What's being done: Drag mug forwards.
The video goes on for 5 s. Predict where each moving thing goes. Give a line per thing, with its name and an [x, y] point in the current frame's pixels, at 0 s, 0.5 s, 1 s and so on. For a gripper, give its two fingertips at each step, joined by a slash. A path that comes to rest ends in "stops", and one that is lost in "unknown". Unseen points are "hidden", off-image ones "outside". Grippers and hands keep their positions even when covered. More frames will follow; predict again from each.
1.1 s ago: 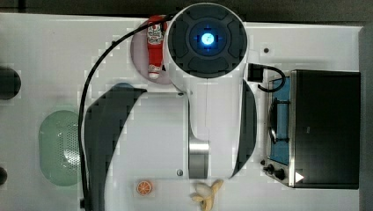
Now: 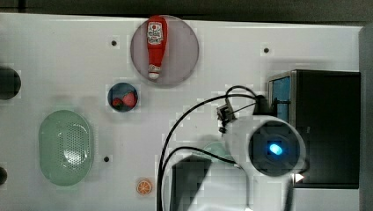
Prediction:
green mug: [213, 159] hidden hidden hidden hidden hidden [222, 105] [222, 91] [222, 73] [220, 60] [220, 60]
gripper: [236, 151]/[223, 120] [221, 158]/[220, 132] [219, 154]/[220, 129] [221, 155]/[223, 140] [214, 140]/[214, 132] [218, 121]/[219, 112] [221, 106]/[221, 99] [224, 77]/[224, 70] [218, 58]/[218, 51] [218, 51]/[218, 43] [218, 57]/[218, 37]

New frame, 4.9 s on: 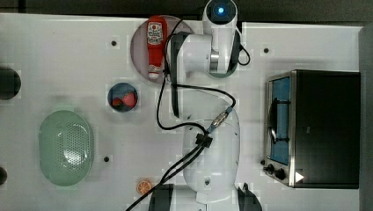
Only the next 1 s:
gripper: [217, 54]/[217, 37] [220, 58]/[217, 31] [217, 70]/[212, 35]

